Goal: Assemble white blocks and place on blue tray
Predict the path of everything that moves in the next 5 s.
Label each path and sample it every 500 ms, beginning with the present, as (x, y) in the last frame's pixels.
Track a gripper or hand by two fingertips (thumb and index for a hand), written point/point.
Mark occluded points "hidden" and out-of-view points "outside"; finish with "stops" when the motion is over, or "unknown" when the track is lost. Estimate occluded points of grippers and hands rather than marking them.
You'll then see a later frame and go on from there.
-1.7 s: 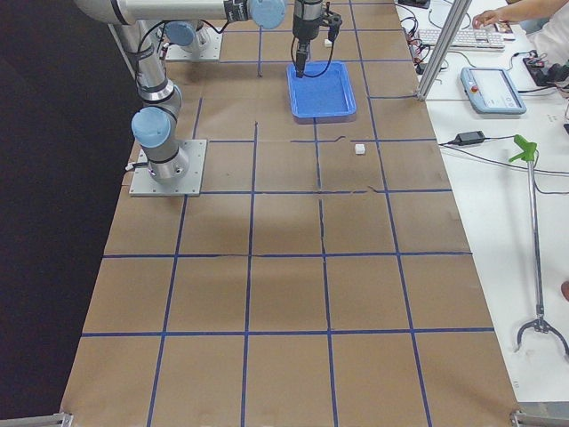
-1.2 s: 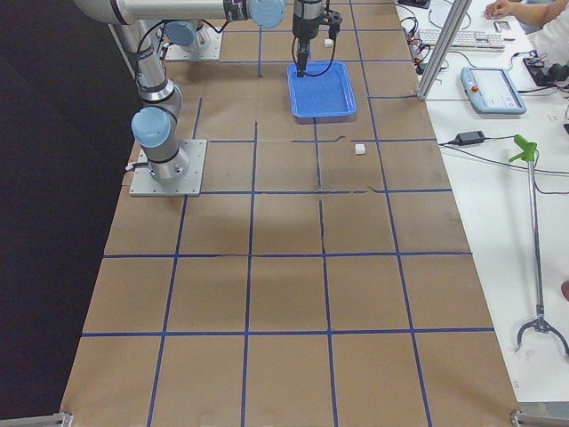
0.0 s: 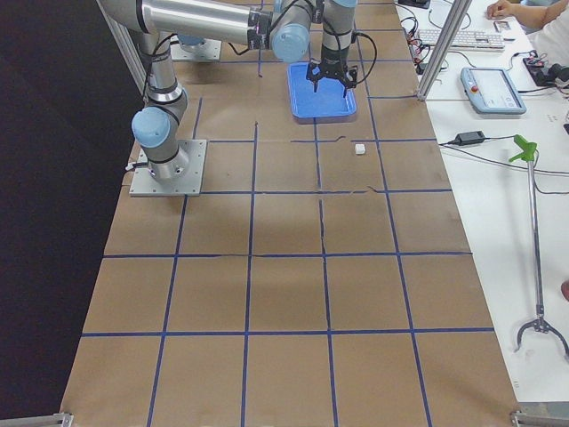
small white block: hidden hidden hidden (328, 44) (323, 55) (318, 67) (315, 77) (314, 83) hidden hidden hidden
right gripper: (345, 96)/(316, 92) (353, 111)/(326, 107) (361, 125)/(336, 123) (367, 137)/(344, 135) (366, 141)/(348, 140) (365, 146)/(351, 146) (365, 149)/(354, 149) (365, 149)/(354, 149) (362, 138)/(351, 138) (357, 119)/(347, 119) (351, 103)/(341, 103)
left gripper: outside outside outside (327, 45)/(328, 40) (321, 55)/(325, 52) (315, 65)/(322, 64) (310, 74)/(320, 74) (308, 81)/(322, 81) outside outside outside

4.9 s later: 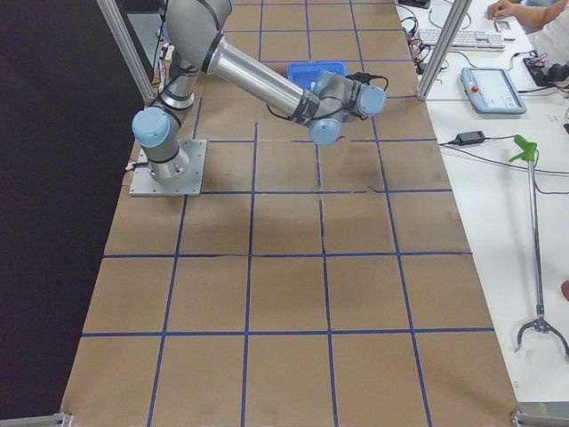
right gripper: (354, 105)/(344, 105) (340, 98)/(331, 98) (327, 90)/(317, 90) (317, 86)/(307, 86) stops

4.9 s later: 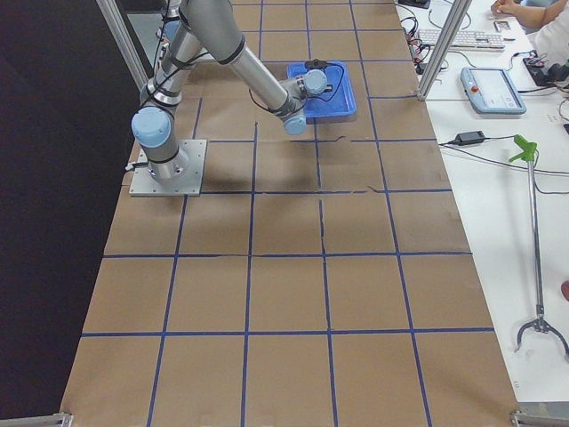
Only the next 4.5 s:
right gripper: (318, 86)/(309, 86) (318, 86)/(309, 86) (318, 86)/(309, 86) (319, 86)/(308, 86) (319, 86)/(308, 86) (327, 86)/(309, 83) (335, 85)/(310, 80) (332, 85)/(311, 76) (321, 84)/(310, 71) (305, 80)/(303, 68)
human hand: (496, 9)/(493, 10) (496, 9)/(492, 10) (495, 9)/(491, 11) (496, 12)/(491, 14) (498, 18)/(492, 20) (499, 21)/(492, 23) stops

